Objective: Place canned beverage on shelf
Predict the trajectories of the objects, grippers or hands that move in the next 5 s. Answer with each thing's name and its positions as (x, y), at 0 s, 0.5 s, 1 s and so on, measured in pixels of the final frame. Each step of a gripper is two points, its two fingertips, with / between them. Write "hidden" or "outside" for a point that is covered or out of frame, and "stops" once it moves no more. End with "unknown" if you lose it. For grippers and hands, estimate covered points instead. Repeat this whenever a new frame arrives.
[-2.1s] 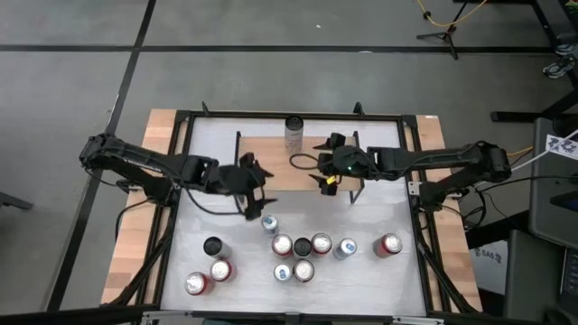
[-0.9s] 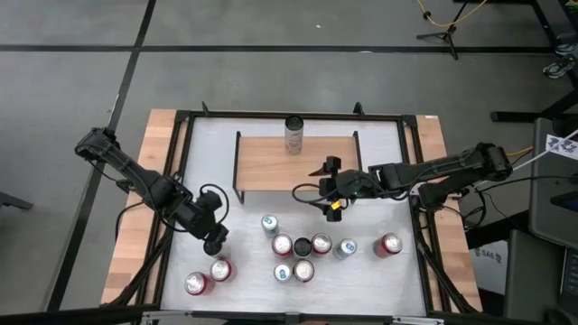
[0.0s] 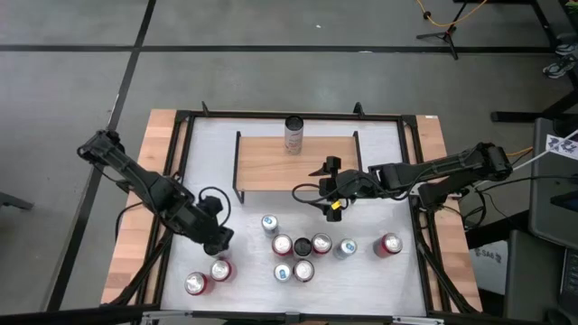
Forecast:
tall gray can with black lid: (218, 248) hidden hidden hidden hidden hidden hidden (258, 165) stops
robot's left gripper: (210, 241)/(227, 249) (203, 242)/(222, 252) (204, 241)/(223, 252) (205, 244)/(224, 255) (206, 242)/(224, 252) (205, 236)/(218, 244) (231, 204)/(244, 212) (243, 158)/(253, 168) (246, 149)/(251, 163) (244, 153)/(249, 168) (244, 153)/(249, 168)

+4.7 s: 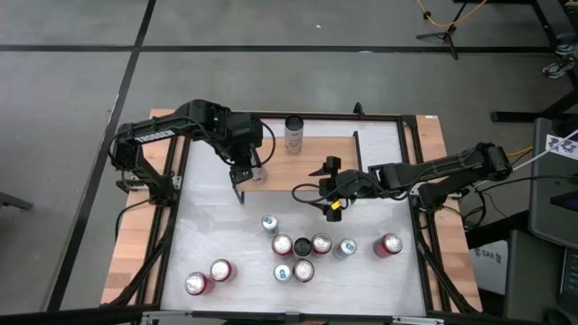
robot's left gripper: (244, 153)/(249, 168) (244, 153)/(249, 168) (244, 152)/(249, 169) (243, 152)/(250, 169) (240, 152)/(246, 169) (236, 161)/(242, 179) (233, 173)/(237, 186) (239, 178)/(240, 179) (245, 177)/(245, 177) stops
robot's right gripper: (309, 202)/(309, 176) (309, 202)/(309, 176) (309, 202)/(309, 176) (309, 202)/(309, 176) (307, 202)/(308, 176) (298, 204)/(299, 178) (282, 197)/(285, 171) (270, 186)/(275, 162) (266, 186)/(271, 162) (263, 185)/(268, 160) (258, 183)/(263, 159)

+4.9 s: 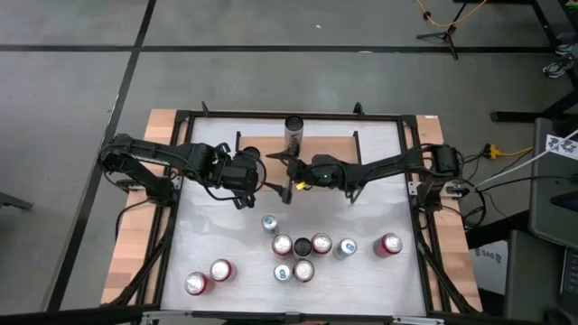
tall gray can with black lid: (253, 164) (252, 163) (251, 163) (250, 163) (248, 164) (247, 164) (247, 164) (247, 164) (247, 164) (247, 161) (247, 153)
robot's left gripper: (245, 176)/(245, 176) (245, 173)/(245, 173) (242, 169)/(242, 169) (238, 165)/(238, 165) (236, 164)/(236, 164) (232, 169)/(232, 169) (233, 189)/(233, 189) (238, 191)/(238, 191) (246, 186)/(246, 186) (248, 177)/(248, 177) (246, 168)/(246, 168)
robot's right gripper: (260, 182)/(266, 158) (255, 185)/(259, 161) (255, 190)/(260, 166) (255, 192)/(259, 168) (255, 196)/(259, 171) (255, 191)/(261, 166) (265, 190)/(269, 165) (269, 201)/(269, 175) stops

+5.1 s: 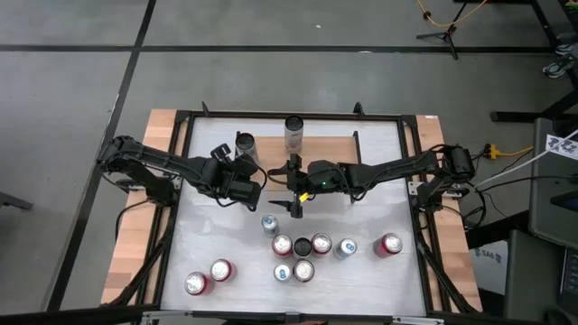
tall gray can with black lid: (247, 151) (249, 144) (251, 141) (251, 141) (251, 141) (251, 141) (251, 141) (251, 141) (251, 140) (250, 137) (249, 135)
robot's left gripper: (246, 166)/(246, 166) (249, 160)/(249, 160) (250, 157)/(250, 157) (258, 179)/(258, 179) (277, 163)/(277, 163) (275, 142)/(275, 142) (273, 136)/(273, 136) (271, 133)/(271, 133) (267, 131)/(267, 131) (266, 129)/(266, 129) (267, 126)/(267, 126)
robot's right gripper: (268, 200)/(269, 175) (268, 200)/(269, 175) (268, 200)/(269, 175) (275, 199)/(276, 173) (285, 198)/(285, 172) stops

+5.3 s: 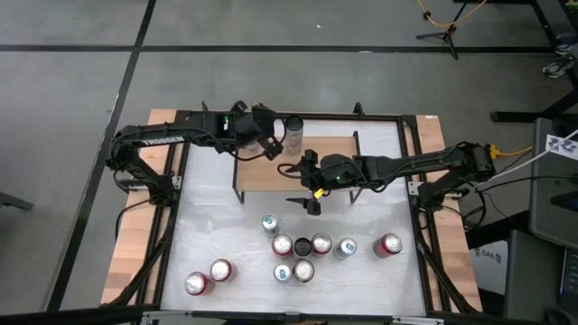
tall gray can with black lid: (303, 248) (303, 248) (303, 248) (303, 248) (303, 248) (303, 248) (302, 248) (301, 247) (299, 242) (290, 218) (285, 172)
robot's left gripper: (271, 125)/(271, 125) (277, 139)/(277, 139) (280, 179)/(280, 179) (279, 189)/(279, 195) (279, 185)/(279, 199) (279, 186)/(279, 199) (279, 186)/(279, 199) (279, 186)/(279, 199) (279, 185)/(279, 198) (259, 165)/(262, 178) (243, 163)/(247, 175)
robot's right gripper: (286, 198)/(286, 172) (290, 199)/(290, 173) (314, 229)/(307, 202) (318, 240)/(309, 213) (313, 254)/(301, 228) (309, 259)/(297, 234) (308, 260)/(297, 236) (305, 257)/(297, 239) (302, 250)/(296, 235) (289, 221)/(288, 203) (282, 176)/(288, 161)

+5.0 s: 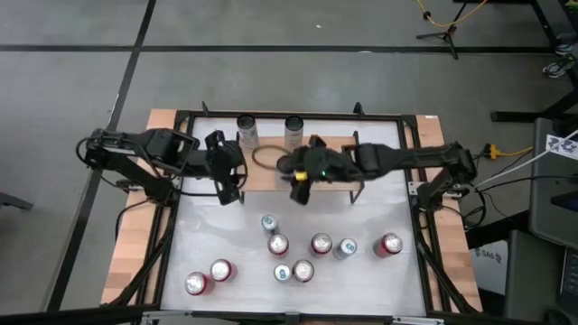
tall gray can with black lid: (285, 172) (284, 163) (284, 163) (284, 163) (285, 163) (285, 163) (285, 163) (280, 162) (275, 161) stops
robot's left gripper: (243, 163)/(247, 175) (250, 168)/(254, 180) (252, 170)/(256, 182) (254, 170)/(257, 181) (254, 171)/(257, 181) (254, 171)/(257, 181) (254, 171)/(257, 181) (256, 171)/(259, 181) (257, 171)/(260, 181) (263, 180)/(266, 189) (275, 193)/(275, 195)
robot's right gripper: (282, 176)/(288, 161) (282, 166)/(289, 154) (282, 167)/(289, 154) (282, 171)/(291, 154) (282, 170)/(292, 151) (303, 173)/(313, 153) (301, 167)/(314, 149) (290, 167)/(303, 150) (285, 165)/(298, 149) (286, 164)/(299, 147) (300, 160)/(313, 142)

